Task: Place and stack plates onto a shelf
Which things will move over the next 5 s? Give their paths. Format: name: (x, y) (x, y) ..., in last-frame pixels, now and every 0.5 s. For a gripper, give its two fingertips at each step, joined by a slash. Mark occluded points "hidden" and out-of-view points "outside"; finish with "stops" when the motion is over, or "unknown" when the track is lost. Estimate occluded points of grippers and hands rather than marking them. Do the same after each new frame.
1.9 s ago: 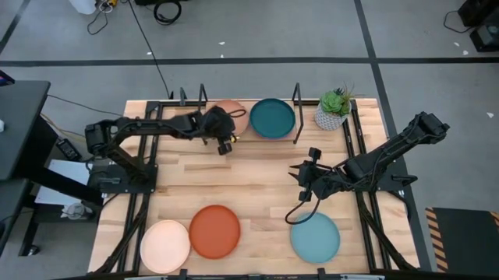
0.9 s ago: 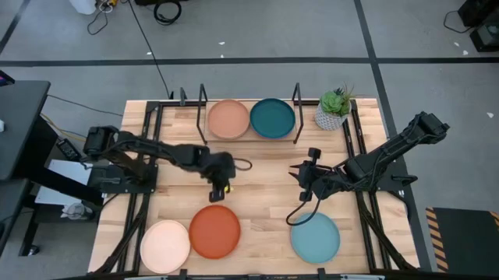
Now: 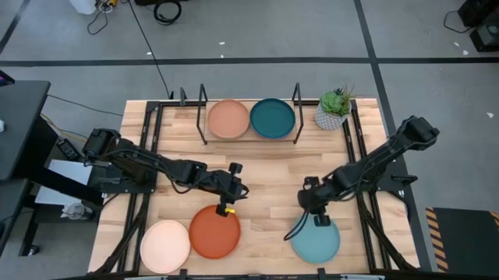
light blue plate: (315, 238) (310, 234) (303, 229) (288, 207) (282, 202) (276, 198) (274, 193) (267, 166) (250, 131) (234, 116) (229, 120)
robot's left gripper: (249, 192)/(247, 197) (249, 192)/(248, 197) (251, 192)/(248, 197) (259, 195)/(253, 200) (265, 195)/(259, 198) (264, 198)/(260, 200) (262, 197)/(261, 198) (258, 173)/(257, 174) (245, 141)/(245, 143) (233, 126)/(234, 128) (231, 125)/(232, 129)
robot's right gripper: (307, 212)/(306, 206) (308, 216)/(307, 209) (304, 205)/(304, 204) (293, 186)/(294, 186) (288, 183)/(288, 183) (283, 181)/(284, 180) (281, 176)/(282, 174) (287, 149)/(288, 145) (288, 157)/(288, 153) stops

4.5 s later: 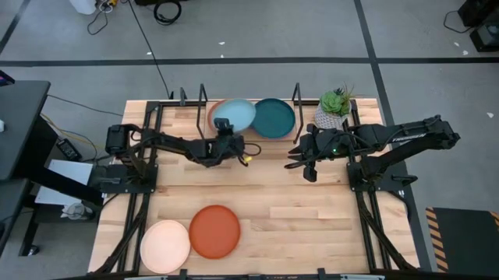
robot's left gripper: (233, 126)/(234, 128) (231, 125)/(232, 129) (237, 132)/(239, 140) (230, 128)/(232, 135) (228, 126)/(230, 133) (226, 178)/(226, 186) (204, 214)/(206, 221) (178, 222)/(180, 231) (175, 219)/(176, 227) (175, 224)/(175, 224) (172, 220)/(172, 220)
robot's right gripper: (288, 158)/(289, 154) (289, 158)/(289, 154) (289, 158)/(289, 154) (287, 160)/(288, 156) (287, 162)/(287, 158) (285, 165)/(285, 161) (284, 166)/(283, 161) (281, 164)/(280, 160) (280, 167)/(280, 162) stops

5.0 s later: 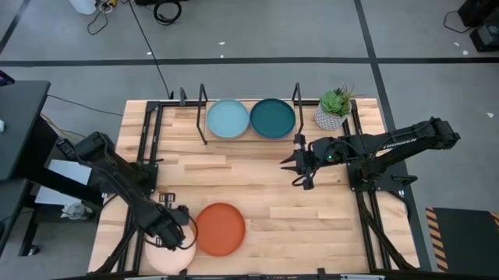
pale pink plate: (170, 247) (187, 226) (215, 200) (230, 185) (235, 183) (241, 170) (249, 152) (257, 135) (262, 125) (269, 120) (273, 121)
robot's left gripper: (172, 220)/(172, 220) (179, 201)/(179, 201) (204, 178)/(204, 178) (217, 165)/(217, 165) (222, 165)/(222, 166) (225, 159)/(226, 161) (227, 143)/(229, 151) (231, 152)/(232, 161) (214, 153)/(216, 162) (210, 155)/(213, 163) (210, 155)/(212, 163)
robot's right gripper: (281, 168)/(280, 164) (277, 187)/(276, 183) (268, 194)/(265, 190) (255, 190)/(252, 191) (249, 185)/(246, 185) (250, 186)/(248, 186) (253, 178)/(251, 177) (262, 148)/(263, 145) (265, 133)/(266, 131) (269, 134)/(270, 130) (272, 136)/(274, 130)

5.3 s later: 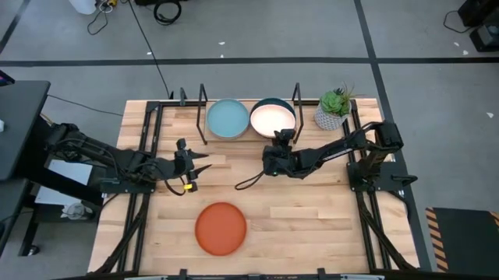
pale pink plate: (273, 121) (273, 118) (273, 118) (272, 118) (270, 117) (270, 121) (271, 125) (270, 125) (268, 124) (265, 123) (262, 122)
dark teal plate: (272, 117) (273, 118) (273, 118) (272, 118) (271, 118) (271, 121) (271, 126) stops
robot's left gripper: (209, 156)/(211, 164) (210, 158)/(212, 166) (210, 158)/(212, 166) (225, 145)/(227, 152) (235, 131)/(238, 138) (238, 122)/(241, 128) (247, 137)/(249, 144) (245, 135)/(247, 142) (233, 132)/(235, 139) (232, 132)/(234, 139) (237, 127)/(239, 134)
robot's right gripper: (273, 137)/(275, 131) (273, 140)/(275, 133) (271, 141)/(274, 134) (271, 132)/(273, 126) (273, 129)/(275, 124) (264, 141)/(264, 135) (276, 125)/(278, 119) (284, 125)/(285, 120) (290, 130)/(289, 126) (281, 132)/(281, 128) (275, 133)/(275, 129)

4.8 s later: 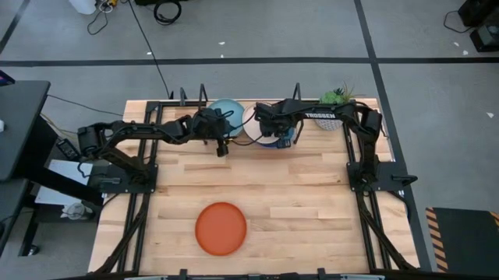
dark teal plate: (272, 128) (267, 128) (267, 128) (267, 128) (267, 128) (266, 127) (261, 126) (259, 124) (258, 124) (262, 126) (269, 129)
robot's left gripper: (236, 129)/(238, 137) (237, 125)/(239, 132) (237, 119)/(239, 126) (239, 121)/(240, 129) (239, 121)/(240, 129) (239, 121)/(241, 129) (237, 122)/(239, 129) (231, 112)/(234, 120) (228, 112)/(231, 119) (231, 120)/(234, 127) (239, 124)/(241, 131)
robot's right gripper: (279, 133)/(278, 129) (272, 133)/(272, 130) (272, 135)/(271, 131) (278, 131)/(278, 128) (287, 134)/(286, 131) (283, 134)/(282, 131) (271, 132)/(271, 129) stops

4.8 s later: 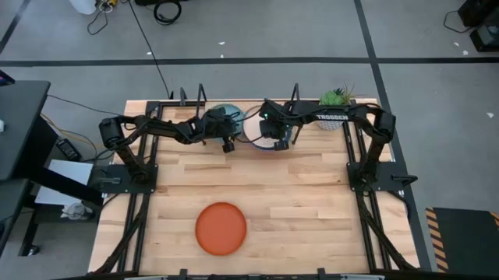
pale pink plate: (265, 127) (269, 128) (269, 129) (270, 130) (266, 128) (264, 128) (264, 127) (266, 127) (269, 129) (273, 135) (272, 131)
robot's left gripper: (239, 126)/(241, 132) (239, 122)/(241, 129) (236, 123)/(238, 130) (236, 123)/(238, 129) (238, 124)/(240, 131) (241, 128)/(243, 135) (244, 124)/(245, 132) (248, 122)/(248, 129) (251, 122)/(250, 129) (253, 126)/(251, 135) (253, 129)/(251, 139)
robot's right gripper: (271, 135)/(270, 132) (277, 131)/(276, 127) (287, 139)/(287, 135) (288, 140)/(288, 138) (278, 138)/(278, 136) (274, 138)/(274, 135) (273, 140)/(273, 137) (270, 138)/(270, 135) (269, 138)/(269, 136) (266, 132)/(266, 130) (268, 119)/(268, 116)

